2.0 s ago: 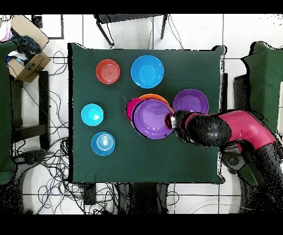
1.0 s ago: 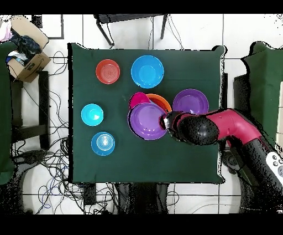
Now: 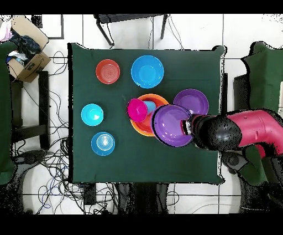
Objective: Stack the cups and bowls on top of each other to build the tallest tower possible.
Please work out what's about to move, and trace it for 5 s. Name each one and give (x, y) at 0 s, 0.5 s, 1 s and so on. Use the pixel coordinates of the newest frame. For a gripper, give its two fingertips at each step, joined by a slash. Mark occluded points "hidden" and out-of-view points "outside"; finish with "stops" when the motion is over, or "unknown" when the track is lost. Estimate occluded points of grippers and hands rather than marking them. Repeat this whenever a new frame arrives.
light purple bowl: (173, 126) (178, 122) (167, 121) (167, 119) (182, 114) (185, 112) hidden hidden hidden (167, 108) (163, 110)
pink cup: (138, 110) (139, 116) (139, 118) (138, 118) (139, 119) (139, 119) (139, 119) (139, 119) hidden hidden hidden
gripper: (192, 120)/(192, 120) (194, 114)/(194, 114) (177, 113)/(177, 113) (184, 114)/(184, 114) (201, 109)/(201, 109) (196, 109)/(196, 109) (188, 111)/(188, 111) (191, 113)/(191, 113) (188, 107)/(188, 107) (174, 104)/(174, 104) (174, 108)/(174, 108)

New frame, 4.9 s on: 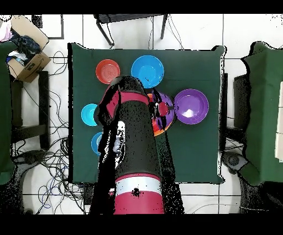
light purple bowl: (162, 110) (173, 114) (178, 118) (180, 121) (174, 121) (165, 119) (163, 112) (158, 109) (162, 113) (173, 114) (178, 113)
gripper: (172, 107)/(172, 107) (181, 112)/(181, 112) (184, 116)/(184, 116) (184, 118)/(184, 118) (179, 120)/(179, 120) (171, 119)/(171, 119) (167, 111)/(172, 112) (161, 106)/(165, 109) (167, 110)/(169, 114) (180, 114)/(182, 118) (185, 110)/(188, 114)

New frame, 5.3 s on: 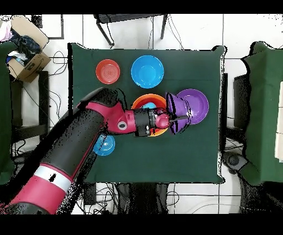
light purple bowl: (178, 113) (180, 117) (181, 119) (179, 122) (178, 124) (173, 126) (167, 125) (155, 99) (139, 76) (132, 73) (134, 72)
gripper: (185, 112)/(188, 115) (184, 115)/(187, 117) (185, 117)/(187, 119) (183, 120)/(185, 123) (182, 123)/(184, 126) (178, 126)/(178, 129) (171, 129)/(171, 132) (163, 103)/(163, 106) (139, 69)/(144, 73) (136, 68)/(143, 71) (139, 69)/(145, 70)

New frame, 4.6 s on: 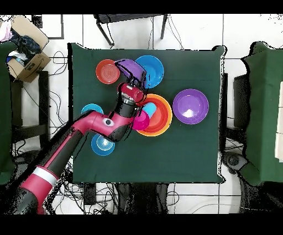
light purple bowl: (132, 73) (135, 72) (154, 77) (165, 85) (165, 88) (164, 90) (172, 98) (172, 99) (174, 102) (183, 110) (187, 121)
gripper: (136, 67)/(143, 70) (141, 69)/(147, 71) (159, 75)/(167, 79) (168, 81)/(176, 86) (170, 85)/(176, 90) (171, 88)/(178, 93) (175, 93)/(182, 98) (178, 97)/(184, 102) (183, 101)/(189, 107) (188, 108)/(193, 115) (189, 116)/(193, 124)

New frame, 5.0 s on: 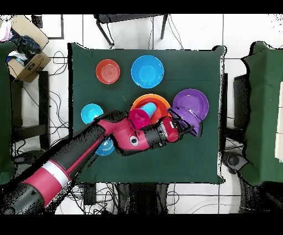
light purple bowl: (187, 121) (183, 118) (191, 117) (195, 111) stops
gripper: (189, 116)/(193, 124) (188, 119)/(191, 127) (187, 120)/(189, 128) (185, 120)/(186, 128) (183, 115)/(185, 124) (170, 99)/(176, 104) (150, 99)/(159, 99) (155, 102)/(163, 101) (167, 110)/(176, 108) (176, 122)/(185, 119) (198, 127)/(207, 123)

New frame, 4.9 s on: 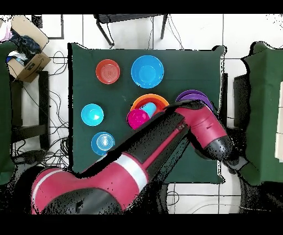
dark purple bowl: (192, 107) (192, 107) (192, 107) (192, 107) (192, 107) (192, 109) (190, 111) stops
gripper: (196, 127)/(204, 123) (199, 127)/(207, 121) (191, 124)/(197, 117) (190, 125)/(193, 116) (190, 124)/(193, 115) (190, 126)/(193, 118) (193, 128)/(195, 120) (189, 125)/(193, 118) (179, 119)/(184, 113) (175, 117)/(180, 110) (173, 118)/(177, 111)

